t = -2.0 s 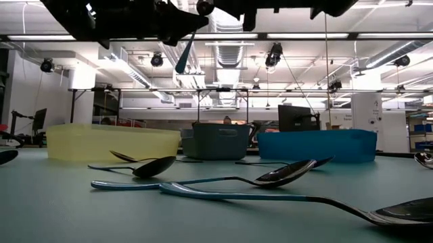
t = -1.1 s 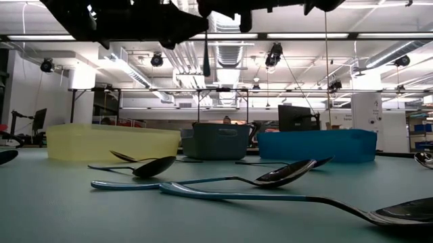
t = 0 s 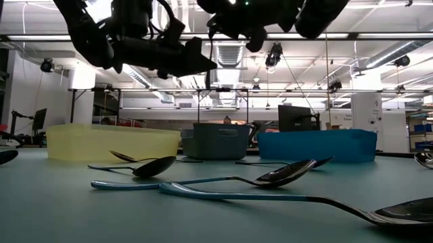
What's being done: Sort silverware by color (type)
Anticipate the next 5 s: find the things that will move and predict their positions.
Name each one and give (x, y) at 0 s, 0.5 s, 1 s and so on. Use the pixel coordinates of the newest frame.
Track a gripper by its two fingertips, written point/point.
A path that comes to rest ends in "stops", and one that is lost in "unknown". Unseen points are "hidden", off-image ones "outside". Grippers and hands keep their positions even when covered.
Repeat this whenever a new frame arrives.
blue-handled spoon: (211, 55) (210, 56) (208, 52) (202, 34) (181, 14) (190, 14) (200, 15) (205, 24) (211, 33) (220, 63) (215, 101)
robot's left gripper: (208, 68)/(215, 66) (210, 69)/(211, 69) (215, 65)/(215, 65) (212, 44)/(211, 44) (184, 5)/(183, 5) (208, 15)/(208, 15) (209, 16)/(209, 16) (208, 16)/(208, 16) (209, 29)/(208, 27) (184, 52)/(184, 46) (172, 56)/(173, 51)
robot's right gripper: (210, 26)/(211, 26) (210, 27)/(210, 27) (206, 27)/(211, 32) (211, 14)/(221, 20) outside outside outside/(194, 2) (192, 1)/(192, 1) (198, 7)/(198, 7) (215, 59)/(215, 59) (211, 99)/(212, 99)

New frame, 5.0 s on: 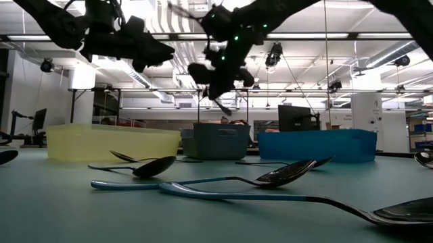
blue-handled spoon: (215, 101) (216, 126) hidden hidden hidden hidden hidden hidden hidden hidden hidden
robot's left gripper: (172, 56)/(173, 51) (170, 51)/(171, 45) (169, 49)/(170, 44) (168, 57)/(170, 50) (171, 68)/(171, 59) (175, 54)/(171, 40) (176, 86)/(175, 74) (175, 135)/(177, 131) (171, 148)/(173, 148) (187, 154)/(189, 154) (181, 153)/(183, 153)
robot's right gripper: (211, 99)/(212, 99) (213, 123)/(214, 123) (210, 126)/(214, 125) (217, 101)/(221, 99) (251, 82)/(254, 80) (264, 70)/(267, 70) (268, 64)/(270, 64) (270, 66)/(271, 66) stops

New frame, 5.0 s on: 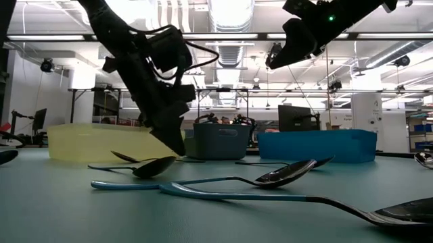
silver spoon: (154, 159) (154, 159) (147, 161) (144, 161) (144, 161) (144, 161) (144, 161) (150, 144) (166, 104) (177, 77) (173, 75)
robot's left gripper: (181, 153)/(183, 153) (182, 158)/(183, 159) (175, 160)/(174, 160) (157, 144)/(155, 144) (162, 145)/(156, 148) (154, 159)/(147, 163) (150, 164)/(147, 166) (159, 148)/(159, 148) (173, 96)/(173, 96) (180, 76)/(180, 76) (176, 77)/(176, 77)
robot's right gripper: (271, 68)/(272, 67) (271, 68)/(272, 67) (271, 67)/(272, 67) (271, 67)/(272, 67) (271, 68)/(272, 68) (271, 68)/(272, 68) (271, 68)/(272, 68) (271, 68)/(272, 68) (257, 50)/(257, 52) (228, 54)/(229, 61) (198, 66)/(202, 81)

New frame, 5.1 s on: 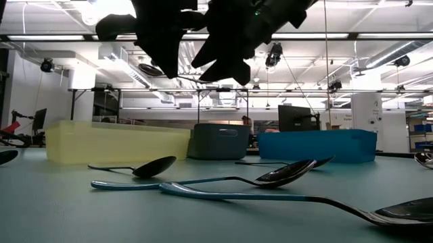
silver spoon: (173, 75) (175, 74) (175, 74) (162, 59) (188, 72) (188, 70) (192, 75) (214, 114) (236, 154) (240, 161) (240, 161)
dark spoon with blue handle: (288, 163) (288, 163) (288, 163) (288, 163) (288, 163) (288, 163) (289, 163) (293, 163) (298, 163) stops
robot's left gripper: (175, 77)/(175, 77) (177, 76)/(177, 76) (177, 75)/(177, 75) (165, 61)/(165, 61) (190, 73)/(190, 73) (193, 71)/(193, 71) (196, 68)/(195, 69) (186, 28)/(183, 30) (169, 32)/(167, 32) (201, 74)/(198, 76) (233, 114)/(231, 117)
robot's right gripper: (195, 68)/(200, 82) (195, 71)/(200, 81) (205, 64)/(207, 73) (235, 53)/(236, 63) (211, 61)/(213, 73) (200, 72)/(203, 79) (203, 77)/(203, 77) (206, 81)/(206, 81) (209, 79)/(209, 79) (233, 61)/(233, 61) (261, 33)/(261, 33)

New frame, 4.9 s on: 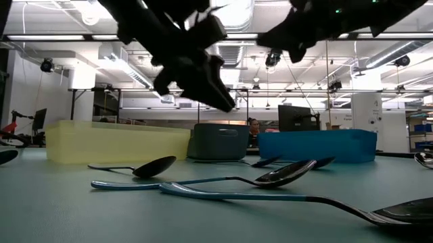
silver spoon: (240, 161) (240, 161) (240, 161) (239, 161) (234, 156) (224, 131) (191, 128) (153, 131) (121, 136) (118, 149) (118, 154)
robot's left gripper: (232, 106)/(229, 108) (240, 141)/(236, 147) (238, 160)/(234, 166) (232, 167)/(230, 170) (230, 169)/(230, 169) (226, 137)/(226, 137) (186, 88)/(186, 88) (129, 118)/(129, 118) (129, 134)/(129, 134) (124, 154)/(124, 154) (125, 155)/(125, 155)
robot's right gripper: (256, 42)/(256, 42) (274, 27)/(274, 27) (278, 28)/(278, 28) (278, 29)/(278, 29) (278, 29)/(278, 29) (279, 33)/(279, 33) (279, 34)/(279, 34) stops

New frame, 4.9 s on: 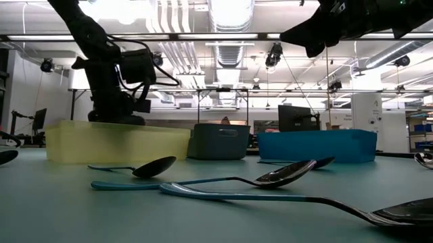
robot's left gripper: (125, 156)/(125, 156) (127, 152)/(127, 153) (143, 126)/(143, 126) (174, 64)/(174, 64) (182, 41)/(182, 41) (177, 52)/(177, 52) (160, 45)/(160, 45) (150, 37)/(150, 37) stops
robot's right gripper: (280, 37)/(280, 37) (280, 37)/(280, 37) (276, 42)/(276, 42) (269, 82)/(269, 82) (337, 117)/(338, 117) outside outside outside outside outside (428, 170)/outside

